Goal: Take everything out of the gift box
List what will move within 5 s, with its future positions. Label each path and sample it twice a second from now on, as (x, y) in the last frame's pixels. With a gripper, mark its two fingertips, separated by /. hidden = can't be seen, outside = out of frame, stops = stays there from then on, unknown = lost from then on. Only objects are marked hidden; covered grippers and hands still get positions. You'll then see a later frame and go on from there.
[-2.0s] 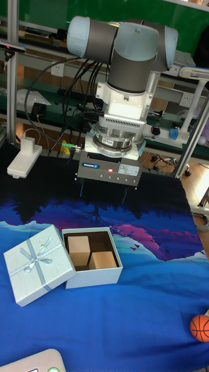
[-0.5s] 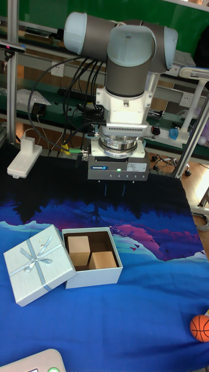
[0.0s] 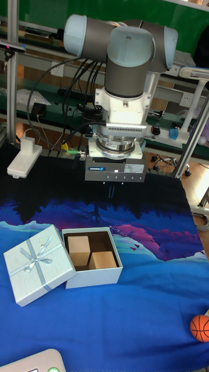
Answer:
gripper: (109, 197)/(112, 198) (105, 200)/(108, 200) (101, 203)/(104, 203) (101, 204)/(104, 205) (101, 206)/(104, 206) (102, 207)/(105, 207) (104, 208)/(106, 208) (106, 207)/(109, 207) (107, 207)/(110, 207) (107, 207)/(110, 207) (106, 205)/(109, 205)

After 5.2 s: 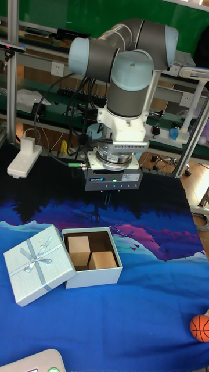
gripper: (105, 204)/(108, 204) (101, 201)/(104, 201) (96, 208)/(99, 208) (91, 215)/(94, 215) (86, 221)/(92, 222) (78, 231)/(93, 231) (71, 240)/(94, 240) (65, 247)/(95, 247) (70, 244)/(97, 244) (73, 241)/(97, 242) (72, 244)/(96, 245)

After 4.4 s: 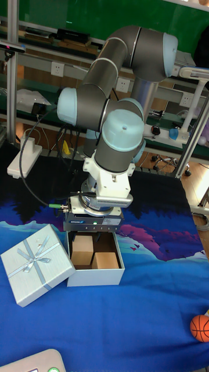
pale wooden cube: (82, 250) (82, 250) (82, 250) (82, 250) (97, 244) (116, 235) (134, 227) (135, 235) (131, 245) (132, 247) (132, 247)
gripper: (73, 241)/(98, 241) (72, 244)/(96, 244) (71, 246)/(95, 247) (71, 250)/(94, 251) (86, 244)/(109, 245) (104, 235)/(128, 236) (123, 226)/(146, 227) (123, 233)/(146, 235) (120, 242)/(144, 245) (119, 243)/(149, 245) (105, 246)/(137, 245)

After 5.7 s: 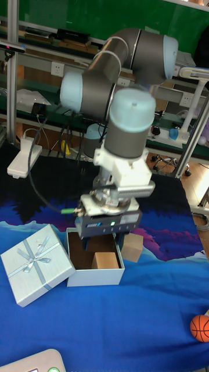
tan wooden cube: (105, 266) (105, 266) (105, 266) (105, 266) (106, 265) (106, 265) (103, 265) (101, 266) (110, 254) (121, 239) (132, 225)
gripper: (86, 250)/(120, 245) (88, 255)/(118, 251) (91, 262)/(115, 258) (92, 262)/(116, 258) (94, 260)/(118, 257) (94, 260)/(118, 256) (91, 262)/(115, 259) (89, 264)/(113, 261) (98, 252)/(121, 249) (110, 235)/(133, 234) (122, 219)/(144, 218)

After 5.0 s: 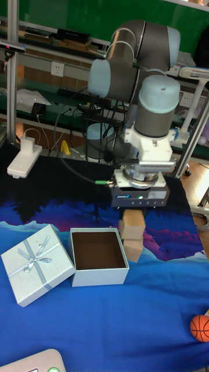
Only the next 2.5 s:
tan wooden cube: (132, 225) (134, 228) (137, 231) (139, 233) stops
gripper: (122, 219)/(144, 218) (124, 222)/(146, 222) (127, 226)/(149, 226) (125, 225)/(149, 225) (116, 218)/(146, 217) (109, 212)/(143, 211)

